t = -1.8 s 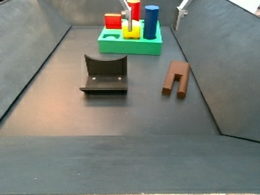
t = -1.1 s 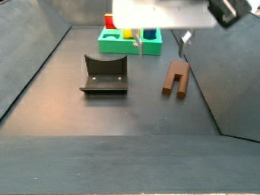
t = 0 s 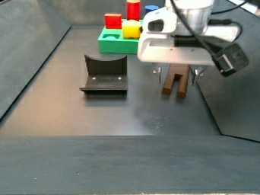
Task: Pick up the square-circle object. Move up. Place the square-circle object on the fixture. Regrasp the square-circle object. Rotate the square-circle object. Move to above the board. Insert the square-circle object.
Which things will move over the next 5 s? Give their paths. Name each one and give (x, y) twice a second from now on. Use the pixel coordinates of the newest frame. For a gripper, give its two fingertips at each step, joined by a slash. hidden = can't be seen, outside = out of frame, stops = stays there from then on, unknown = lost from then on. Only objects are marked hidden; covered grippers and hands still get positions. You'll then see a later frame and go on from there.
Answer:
brown two-pronged square-circle object: (177, 77) (177, 77) (176, 77) (176, 76) (176, 73) (179, 61) (182, 47) (185, 32) (183, 12) (166, 2) (149, 0)
gripper: (160, 82)/(190, 84) (159, 87)/(188, 89) (167, 88)/(180, 88) (169, 86)/(182, 87) (168, 84)/(181, 85) (170, 71)/(184, 73) (172, 59)/(187, 60) (176, 43)/(192, 44) (177, 23)/(194, 25) (157, 9)/(174, 11) outside/(156, 2)

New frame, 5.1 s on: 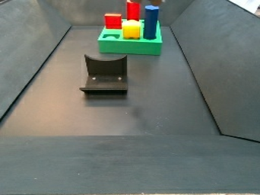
brown two-pronged square-circle object: (145, 0) (133, 7) (123, 11) (114, 11) (109, 21) (106, 41) hidden hidden hidden (106, 62) (106, 62)
gripper: outside/(153, 0) (124, 8)/(141, 9) (113, 25)/(129, 25) (104, 25)/(121, 24) (97, 30)/(113, 29) (99, 55)/(114, 55) (99, 75)/(112, 75) (93, 78)/(117, 78) (87, 65)/(118, 66) (84, 45)/(118, 46) (104, 47)/(137, 47)

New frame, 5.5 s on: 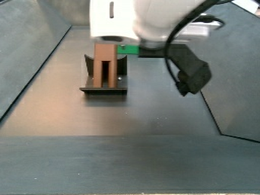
gripper: (125, 47)/(157, 48) (132, 42)/(161, 48) (136, 37)/(158, 45) (138, 39)/(154, 46) (140, 41)/(149, 46) (142, 42)/(145, 44) (133, 43)/(133, 44) (123, 43)/(121, 44) (115, 43)/(112, 44) (109, 43)/(104, 44) (108, 43)/(103, 44)

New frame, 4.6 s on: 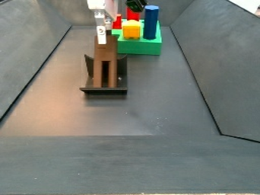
brown two-pronged square-circle object: (106, 62) (104, 58) (116, 47) (142, 30) (167, 18) (166, 18) (166, 18) (167, 18) (167, 19) (168, 19) (168, 24)
gripper: (108, 44)/(103, 44) (106, 44)/(102, 44) (116, 33)/(115, 32) (140, 13)/(141, 10) outside outside outside/(173, 1) outside/(177, 1) outside/(178, 0) outside (161, 3)/(178, 3)

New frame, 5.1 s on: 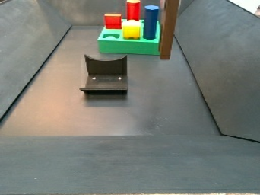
brown two-pronged square-circle object: (168, 25) (165, 43) (163, 56) stops
gripper: (161, 8)/(177, 8) (157, 34)/(172, 34) (146, 46)/(177, 46) (148, 25)/(182, 26) (149, 18)/(185, 21) (151, 17)/(185, 24) (154, 15)/(182, 26) (159, 15)/(177, 27) (163, 15)/(172, 27) (162, 29)/(169, 43) (161, 47)/(164, 53)

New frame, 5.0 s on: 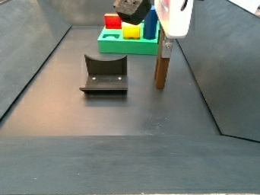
brown two-pronged square-circle object: (163, 57) (162, 38) (161, 19) (160, 5) (156, 1) (153, 0) hidden hidden hidden hidden (149, 5)
gripper: (161, 47)/(164, 53) (160, 28)/(162, 34) (159, 1)/(162, 6) outside outside outside outside outside outside outside outside

